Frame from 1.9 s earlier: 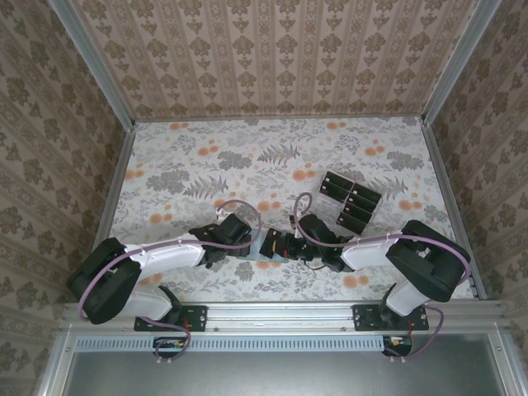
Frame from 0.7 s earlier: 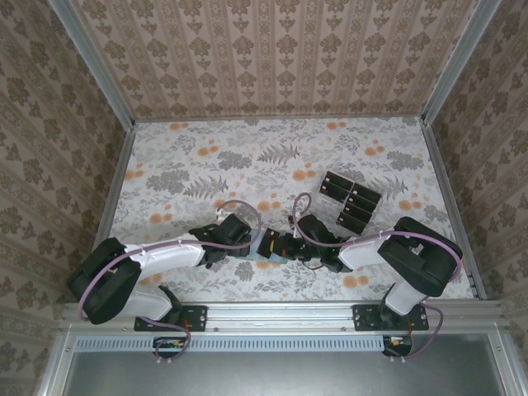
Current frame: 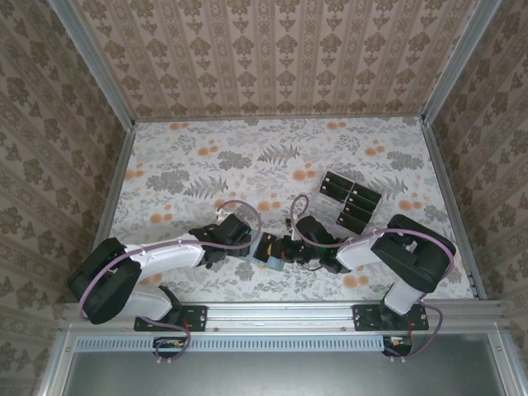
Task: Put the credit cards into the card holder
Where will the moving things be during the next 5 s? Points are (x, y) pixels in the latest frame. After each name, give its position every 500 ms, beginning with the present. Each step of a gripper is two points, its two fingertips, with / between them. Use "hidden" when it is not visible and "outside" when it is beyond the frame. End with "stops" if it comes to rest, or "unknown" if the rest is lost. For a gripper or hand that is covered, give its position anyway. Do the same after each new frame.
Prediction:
robot's right gripper: (269, 251)/(269, 251) (267, 254)/(267, 254) (268, 255)/(268, 255) (266, 256)/(266, 256) (264, 254)/(264, 254) (261, 253)/(263, 254) (267, 257)/(267, 257) (269, 253)/(269, 253) (267, 252)/(267, 252) (264, 251)/(266, 253) (267, 252)/(280, 256)

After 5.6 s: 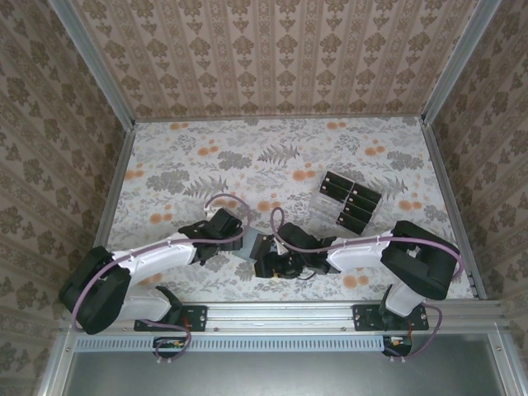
light blue card holder: (257, 248) (262, 246) (267, 244) stops
robot's left gripper: (205, 234)/(234, 234) (205, 233)/(234, 233) (207, 233)/(236, 233) (211, 236)/(240, 239) stops
robot's right gripper: (256, 273)/(269, 273) (261, 260)/(273, 262) (274, 248)/(286, 249) (274, 244)/(283, 245) (272, 244)/(279, 244) (269, 243)/(274, 244) (265, 240)/(274, 241) (268, 236)/(276, 237) (268, 237)/(275, 238) (265, 239)/(271, 240) (260, 240)/(266, 241)

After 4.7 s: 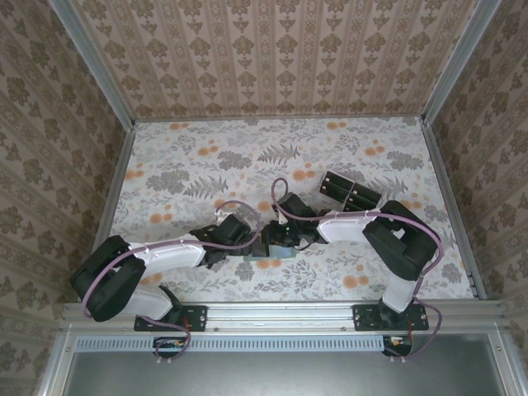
robot's left gripper: (215, 238)/(244, 240) (214, 238)/(243, 240) (208, 235)/(237, 235) (207, 241)/(235, 242) (208, 241)/(236, 241) (204, 239)/(233, 239) (205, 232)/(234, 232) (206, 233)/(235, 233) (208, 234)/(237, 234) (209, 234)/(238, 234) (221, 243)/(249, 246)
robot's right gripper: (262, 240)/(269, 241) (259, 240)/(265, 241) (258, 238)/(266, 240) (258, 241)/(266, 242) (255, 241)/(263, 242) (256, 234)/(267, 234) (268, 232)/(281, 228) (270, 236)/(283, 232) (271, 240)/(283, 236) (260, 236)/(272, 237) (259, 233)/(271, 237)

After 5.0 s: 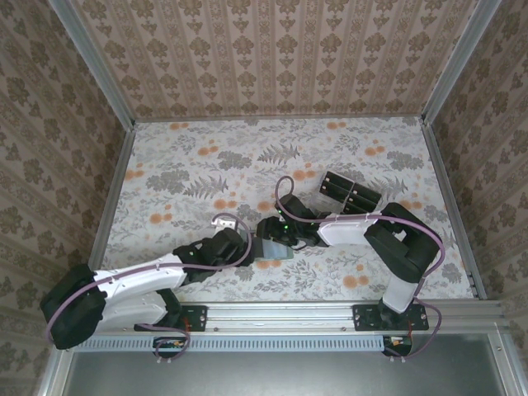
robot's left gripper: (221, 243)/(249, 246) (229, 241)/(257, 245) (235, 240)/(263, 245) (237, 242)/(264, 247) (234, 241)/(263, 245) (233, 242)/(261, 245) (231, 240)/(259, 243) (212, 239)/(241, 239) (199, 240)/(229, 237) (201, 237)/(231, 235) (208, 233)/(237, 232)
robot's right gripper: (259, 233)/(271, 237) (258, 232)/(270, 237) (257, 232)/(269, 237) (257, 233)/(269, 238) (265, 225)/(277, 230) (267, 229)/(280, 234) (260, 236)/(273, 240) (243, 234)/(256, 238) (236, 235)/(249, 238) (276, 202)/(289, 199) (314, 213)/(321, 209)

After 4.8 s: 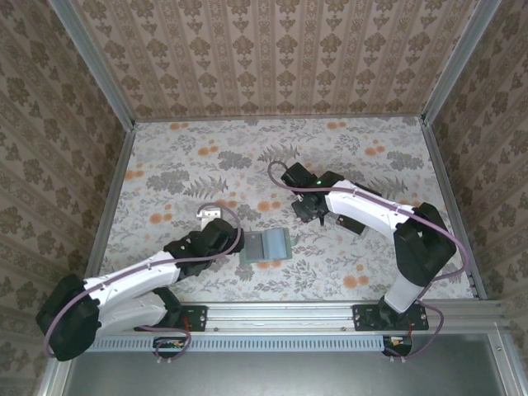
robot's left gripper: (207, 233)/(236, 232) (208, 233)/(237, 232) (209, 233)/(238, 231) (209, 233)/(238, 231) (210, 232)/(239, 231) (210, 234)/(239, 234) (216, 241)/(245, 246) stops
robot's right gripper: (306, 212)/(314, 208) (318, 214)/(324, 210) (321, 212)/(324, 209) (322, 212)/(323, 211) (320, 205)/(320, 205) (298, 200)/(298, 200) (281, 229)/(281, 229) (278, 228)/(278, 228) (279, 233)/(279, 233) stops

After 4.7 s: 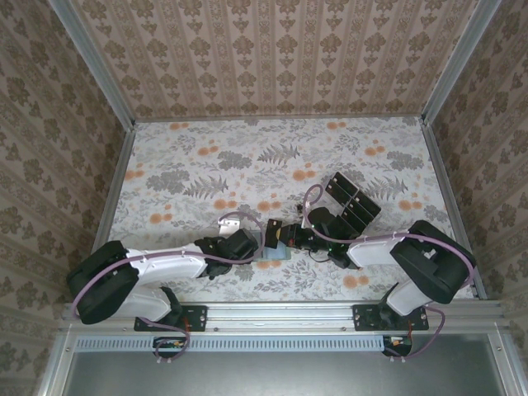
black credit card: (273, 233) (273, 236) (273, 239) (271, 241) (271, 243) (274, 244) (273, 244) (273, 241) stops
robot's right gripper: (277, 234)/(277, 234) (276, 237)/(276, 237) (278, 239)/(278, 239) (276, 242)/(276, 242) (277, 243)/(277, 243) (281, 244)/(281, 244) (280, 243)/(280, 243) (278, 238)/(278, 238) stops

